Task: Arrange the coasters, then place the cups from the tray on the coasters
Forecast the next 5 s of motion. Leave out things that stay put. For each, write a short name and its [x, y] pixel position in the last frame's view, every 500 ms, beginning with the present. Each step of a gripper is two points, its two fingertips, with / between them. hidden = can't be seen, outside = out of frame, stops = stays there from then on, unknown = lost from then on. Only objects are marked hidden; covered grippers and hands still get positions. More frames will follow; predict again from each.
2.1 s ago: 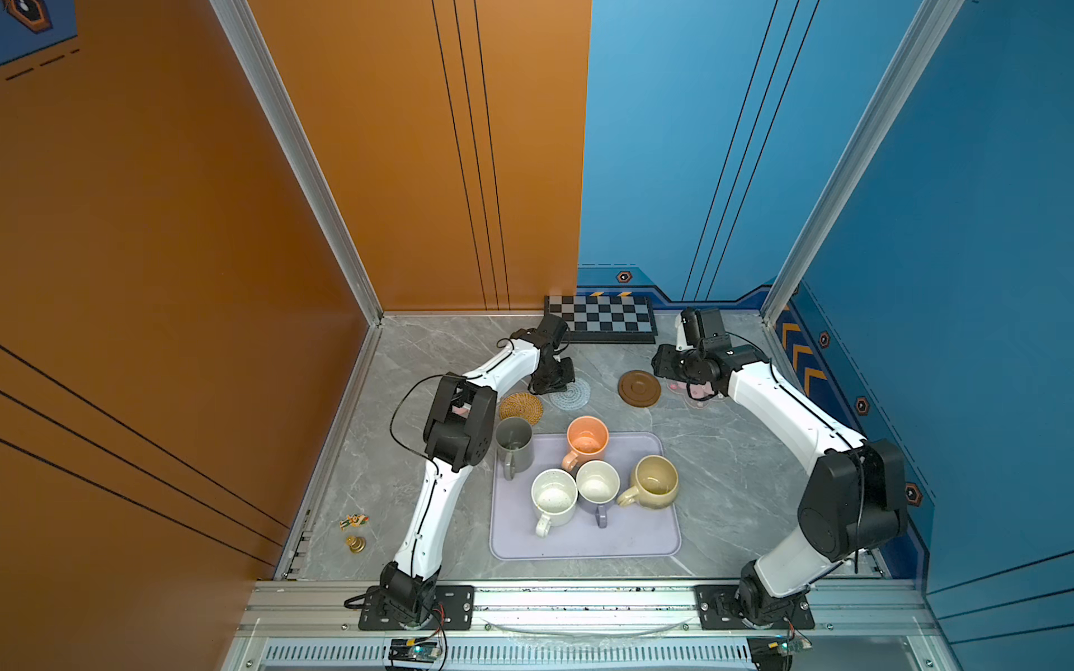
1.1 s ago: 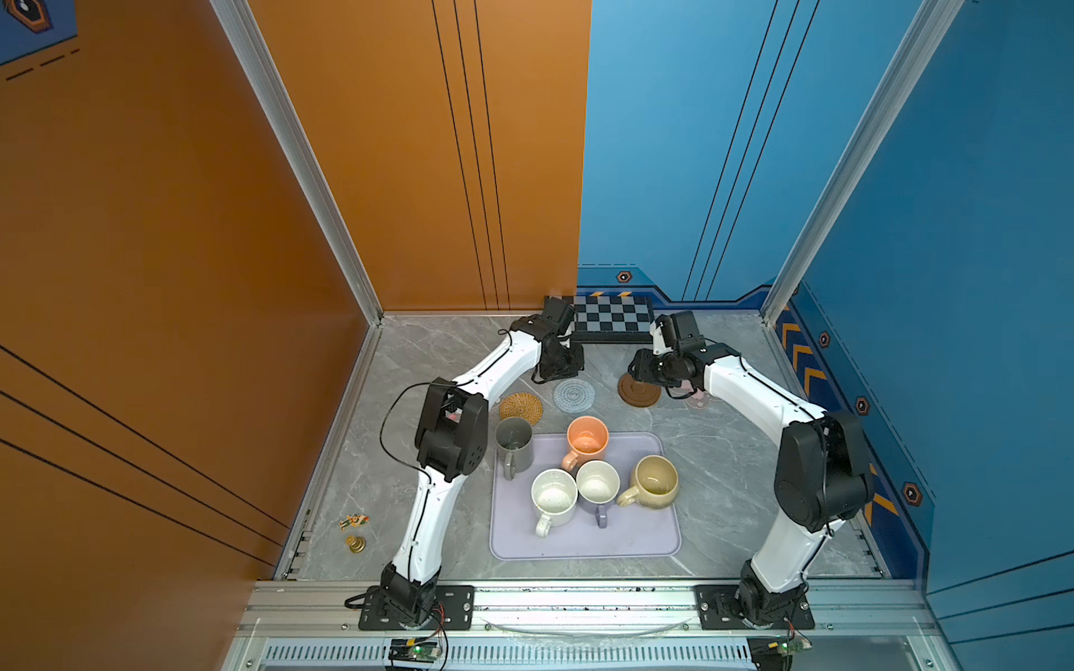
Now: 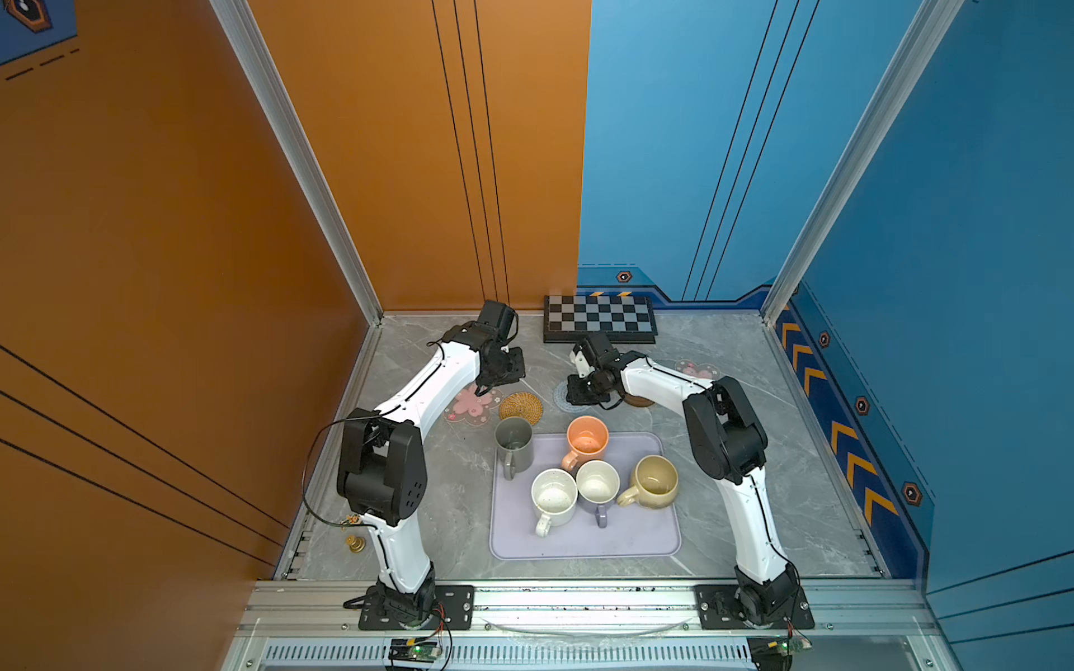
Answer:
woven straw coaster: [520, 409] [520, 409] [520, 409] [520, 409] [520, 409] [520, 409] [522, 408] [525, 406] [535, 398] [542, 392] [545, 390]
robot's left gripper: [508, 377]/[516, 375] [501, 378]/[509, 376] [501, 375]/[509, 373] [510, 376]/[518, 374] [510, 384]/[518, 382] [513, 400]/[521, 398] [518, 407]/[524, 405] [524, 400]/[529, 399] [534, 391]/[539, 390] [541, 384]/[546, 383] [542, 383]/[547, 381]
robot's right gripper: [567, 399]/[572, 399] [578, 393]/[582, 393] [581, 391]/[585, 391] [578, 397]/[583, 397] [576, 391]/[588, 392] [565, 380]/[577, 380] [586, 377]/[598, 378] [597, 374]/[609, 376] [606, 376]/[619, 378] [614, 375]/[626, 377] [615, 374]/[628, 377]

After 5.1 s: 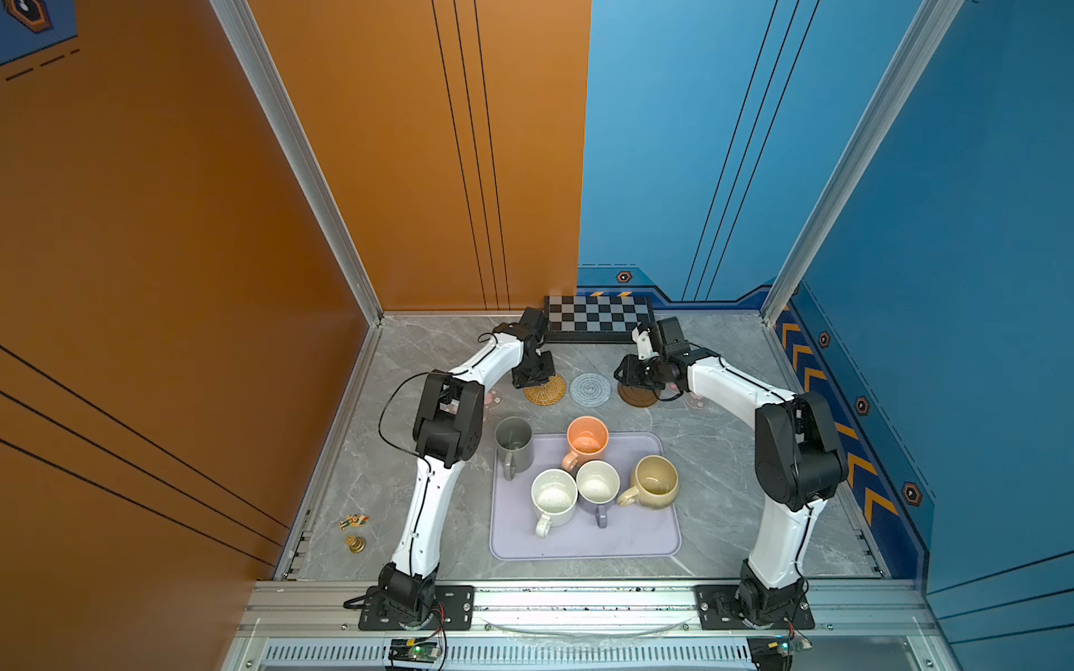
robot's left gripper: [542, 383]/[547, 381] [542, 382]/[548, 380] [528, 358]/[536, 355] [484, 387]/[495, 385] [462, 423]/[474, 422] [462, 432]/[473, 430] [460, 429]/[469, 427] [468, 421]/[477, 420] stops

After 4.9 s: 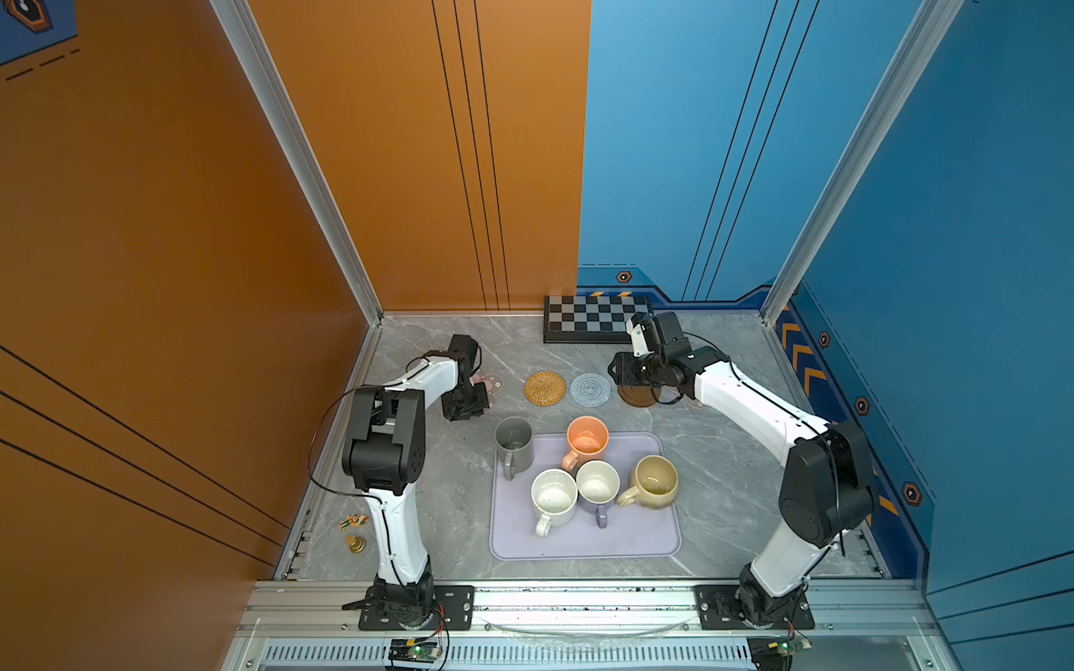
robot's left gripper: [470, 417]/[479, 414] [465, 393]/[475, 391] [428, 375]/[439, 374] [425, 378]/[436, 376] [422, 380]/[432, 378] [423, 382]/[433, 380] [423, 385]/[434, 383] [423, 386]/[434, 383] [419, 398]/[449, 389] [437, 436]/[461, 424] [438, 433]/[458, 420]
robot's right gripper: [609, 370]/[628, 371] [615, 362]/[637, 361] [655, 349]/[682, 350] [679, 391]/[693, 392] [670, 397]/[681, 398] [669, 396]/[680, 398] [666, 390]/[677, 392] [662, 379]/[675, 383] [683, 364]/[704, 369] [691, 412]/[716, 413] [690, 426]/[716, 428]

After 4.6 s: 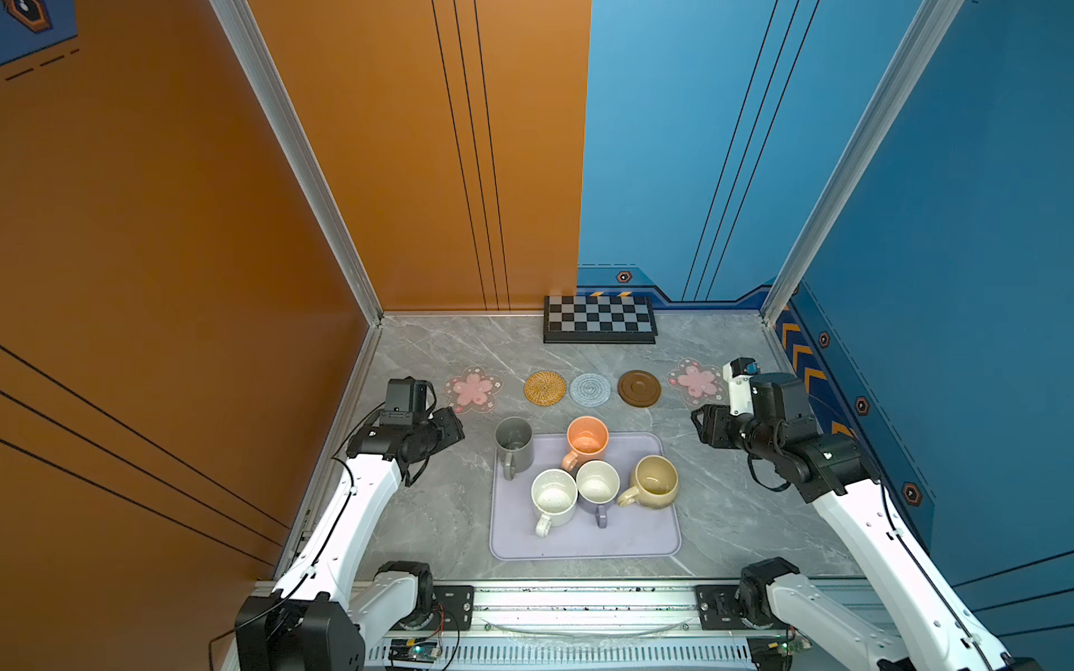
robot's right gripper: [692, 416]/[719, 418] [689, 429]/[715, 432] [689, 467]/[714, 470] [664, 504]/[690, 506] [629, 505]/[652, 507] [627, 501]/[648, 508] [627, 496]/[647, 507] [633, 490]/[651, 505] [630, 490]/[650, 506] [626, 493]/[646, 510] [629, 502]/[650, 515]

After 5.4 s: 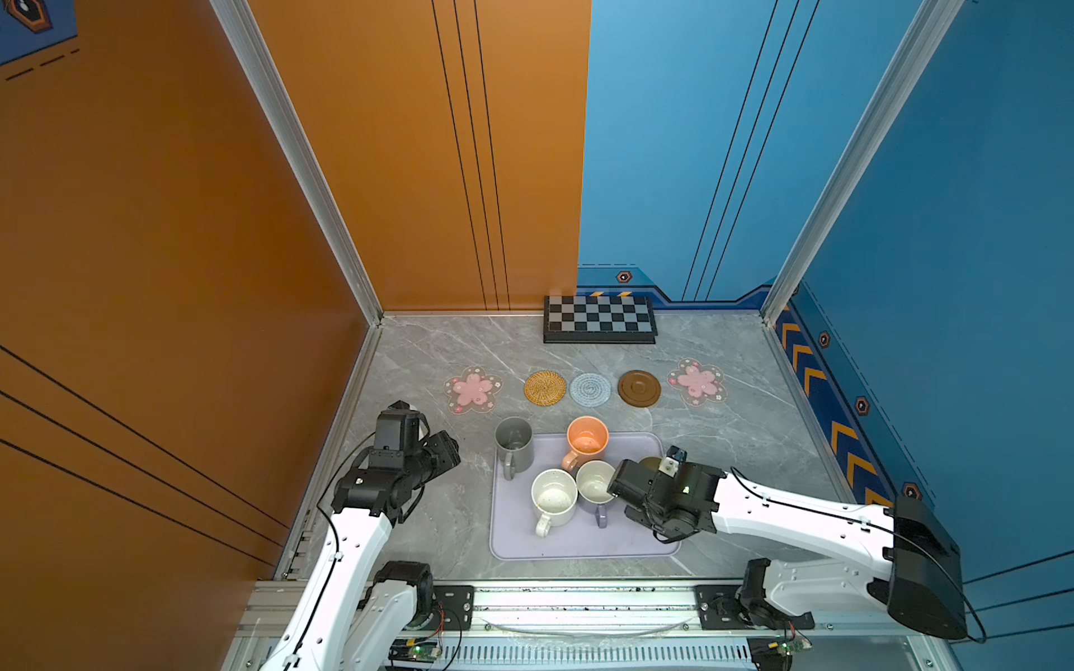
tan ceramic mug: [653, 481] [653, 481] [653, 481] [653, 481] hidden hidden hidden [661, 485] [660, 483] [658, 479] [664, 462]

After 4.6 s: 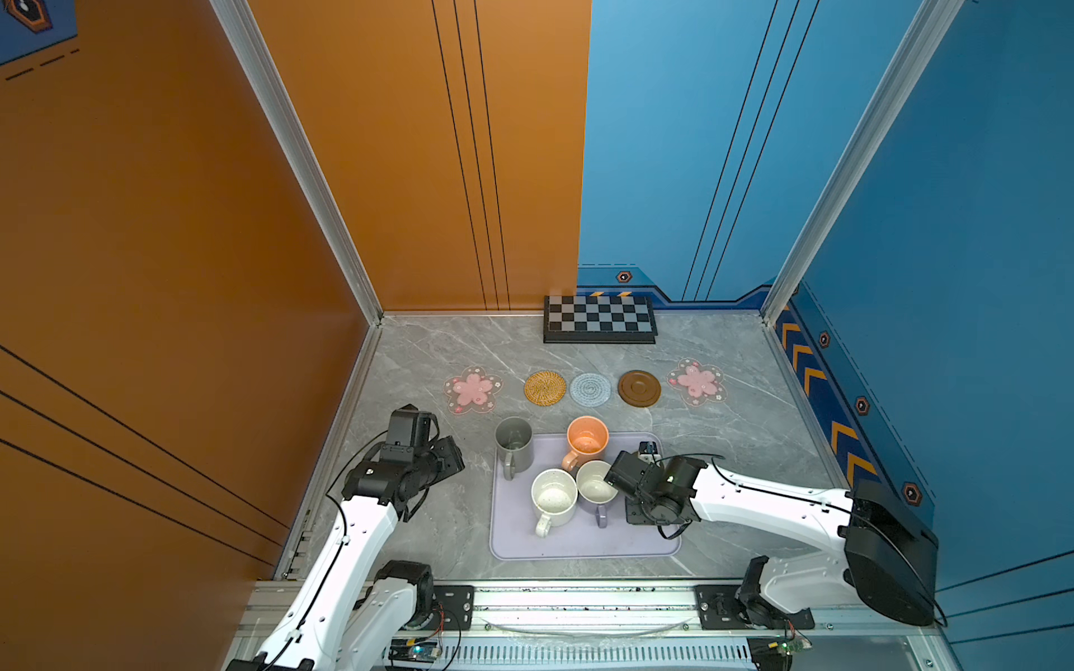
tan ceramic mug: [658, 478] [665, 458] [674, 434] [689, 399] [700, 379] [708, 364] stops
robot's left gripper: [435, 466]/[460, 453] [433, 466]/[459, 454] [432, 468]/[458, 455] [425, 459]/[458, 442] [415, 443]/[455, 422] [416, 431]/[455, 409] [418, 425]/[456, 402] [423, 430]/[460, 408] stops
robot's right gripper: [641, 510]/[649, 510] [647, 502]/[654, 503] [674, 467]/[682, 468] [690, 429]/[698, 429] [706, 407]/[713, 408] [705, 386]/[711, 387] [706, 388]/[713, 388] [706, 391]/[712, 391] [706, 392]/[712, 392] [704, 395]/[714, 395] [708, 395]/[723, 395]

